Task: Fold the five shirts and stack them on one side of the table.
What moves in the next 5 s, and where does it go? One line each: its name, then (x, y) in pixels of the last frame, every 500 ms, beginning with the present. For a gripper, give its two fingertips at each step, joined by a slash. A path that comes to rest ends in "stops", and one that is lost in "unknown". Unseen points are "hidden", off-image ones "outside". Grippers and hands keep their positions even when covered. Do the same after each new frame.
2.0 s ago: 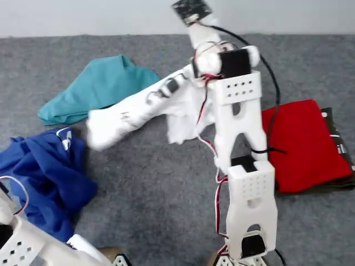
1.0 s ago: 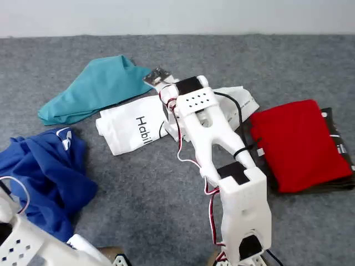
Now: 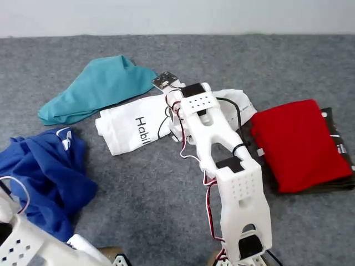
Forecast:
white printed shirt: (172, 117) (164, 135) (177, 145) (167, 150) (147, 151) (157, 151) (167, 152) stops
right gripper: (177, 140)/(182, 136) (173, 116)/(178, 112) (179, 110)/(184, 106) (148, 112)/(153, 109) (137, 107)/(141, 104) (186, 120)/(191, 117) (219, 132)/(229, 126) (211, 134)/(228, 125) (213, 131)/(230, 123) (218, 130)/(234, 122) (216, 133)/(233, 125)

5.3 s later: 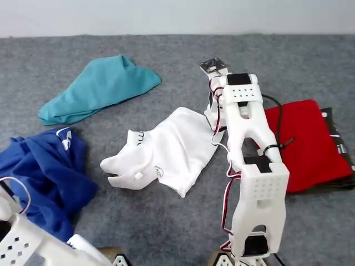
white printed shirt: (168, 152) (168, 152) (168, 153) (168, 153) (168, 155) (168, 152) (170, 151) (173, 158) (175, 161) stops
left gripper: outside outside outside outside outside outside outside (83, 197)/(78, 194) (98, 199)/(90, 190) (116, 201)/(103, 183) (118, 197)/(108, 183)
right gripper: (215, 135)/(232, 126) (217, 141)/(232, 132) (212, 139)/(227, 131) (211, 141)/(224, 134) (211, 145)/(216, 141) (204, 129)/(209, 126) (199, 111)/(204, 108) (211, 120)/(216, 117) (215, 124)/(221, 121) stops

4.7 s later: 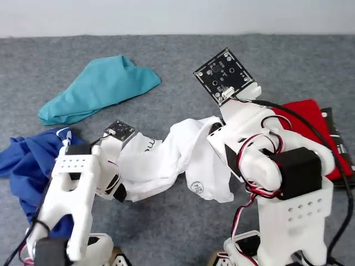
white printed shirt: (175, 161) (175, 161) (175, 154) (176, 141) (175, 147) (181, 162) (185, 164) (183, 161) (181, 157) (172, 137) (166, 116)
left gripper: (123, 201)/(107, 180) (115, 194)/(108, 185) (100, 170)/(96, 167) (80, 135)/(75, 133) (61, 123)/(55, 121) (39, 132)/(31, 128) (36, 133)/(28, 128) (48, 127)/(41, 122) (60, 120)/(53, 115) (64, 95)/(58, 92) (67, 71)/(62, 70)
right gripper: (215, 124)/(220, 121) (213, 127)/(219, 124) (229, 113)/(235, 111) (257, 88)/(264, 86) (294, 96)/(306, 93) (337, 112)/(343, 106) (349, 106)/(351, 101) (339, 92)/(345, 90) (329, 79)/(340, 79) (296, 50)/(304, 49) (261, 18)/(268, 17)

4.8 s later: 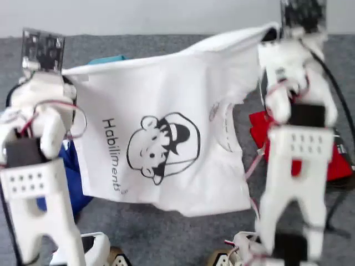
white printed shirt: (165, 123) (166, 105) (162, 105) (160, 115) (164, 130) (168, 139) (168, 143) (167, 146) (167, 148) stops
left gripper: (65, 77)/(60, 75) (71, 62)/(66, 61) (74, 61)/(70, 59) (76, 75)/(71, 73) (80, 112)/(76, 108) (83, 148)/(80, 145) (85, 164)/(82, 161) (87, 174)/(83, 171) (89, 178)/(82, 174) (92, 176)/(80, 173) (81, 166)/(68, 164)
right gripper: (272, 29)/(279, 28) (245, 1)/(251, 0) (232, 6)/(238, 5) (226, 33)/(231, 32) (226, 74)/(231, 72) (232, 108)/(237, 106) (233, 137)/(238, 134) (234, 164)/(239, 161) (233, 177)/(243, 171) (232, 181)/(248, 172) (227, 137)/(244, 130)

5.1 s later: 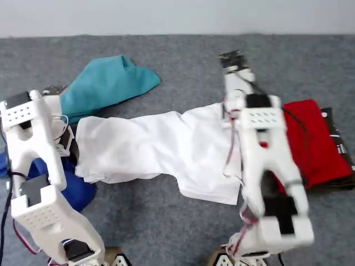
white printed shirt: (166, 151) (167, 150) (167, 149) (169, 148) (173, 148) (176, 148) stops
royal blue shirt: (45, 181) (46, 181) (46, 181) (47, 182) (48, 183) (49, 183) (50, 184) (42, 184) (19, 190) (13, 193) (12, 193)
left gripper: (78, 164)/(65, 162) (78, 166)/(65, 163) (78, 167)/(65, 165) (80, 172)/(68, 169) (86, 176)/(73, 174) (96, 175)/(83, 173) (94, 167)/(86, 165) (73, 171)/(68, 168) outside outside (83, 166)/(63, 163)
right gripper: (226, 126)/(243, 119) (225, 128)/(241, 121) (224, 130)/(239, 122) (232, 129)/(242, 124) (244, 127)/(250, 123) (250, 121)/(261, 117) (253, 118)/(266, 113) stops

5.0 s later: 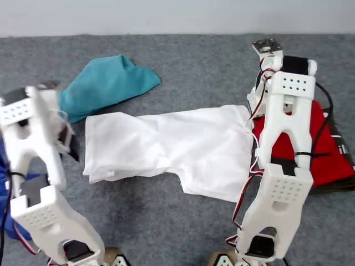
white printed shirt: (176, 148) (176, 148) (176, 149) (175, 150) (165, 151) (151, 153) stops
left gripper: (79, 162)/(58, 160) (98, 182)/(82, 179) (103, 188)/(89, 185) (97, 187)/(92, 185) (83, 183)/(79, 181) (68, 189)/(63, 187) (63, 179)/(45, 177) (63, 152)/(44, 153) (84, 132)/(66, 134) (88, 139)/(72, 141) (89, 140)/(73, 141)
right gripper: (253, 118)/(266, 114) (253, 118)/(265, 114) (252, 118)/(265, 114) (252, 118)/(265, 114) (252, 118)/(265, 114) (252, 118)/(265, 114) (259, 112)/(272, 108) (241, 111)/(255, 106) (214, 113)/(230, 107) (208, 118)/(224, 112) (209, 120)/(224, 114)

